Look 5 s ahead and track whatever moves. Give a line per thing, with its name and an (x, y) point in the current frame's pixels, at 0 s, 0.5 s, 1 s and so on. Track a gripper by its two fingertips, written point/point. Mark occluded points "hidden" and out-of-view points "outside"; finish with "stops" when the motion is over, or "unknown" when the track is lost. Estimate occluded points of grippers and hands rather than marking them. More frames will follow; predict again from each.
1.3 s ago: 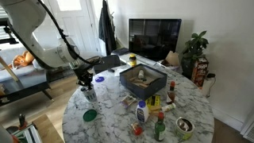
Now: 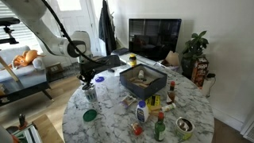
translucent plastic scoop: (87, 87) (86, 81) (94, 77) (101, 78) (108, 79) (113, 80) (115, 76) (107, 85) (103, 91) (100, 97) (97, 108)
gripper: (89, 85)/(89, 86) (89, 80)/(89, 80) (99, 74)/(98, 74) (106, 76)/(105, 76) (113, 77)/(112, 78) (117, 76)/(116, 77) (118, 74)/(118, 74) (111, 82)/(111, 82) (107, 90)/(106, 90) (107, 97)/(106, 97) (104, 104)/(104, 105)

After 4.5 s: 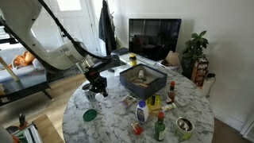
translucent plastic scoop: (100, 97) (97, 107) (100, 122) (101, 132) (104, 131) stops
gripper: (107, 95)/(107, 96) (104, 104)/(104, 105) (108, 120)/(108, 121) (109, 132)/(109, 133) (113, 131)/(112, 132) (118, 125)/(110, 129) (123, 116)/(112, 122) (119, 106)/(106, 112) (110, 87)/(94, 92) (103, 69)/(86, 74) (102, 65)/(85, 71)

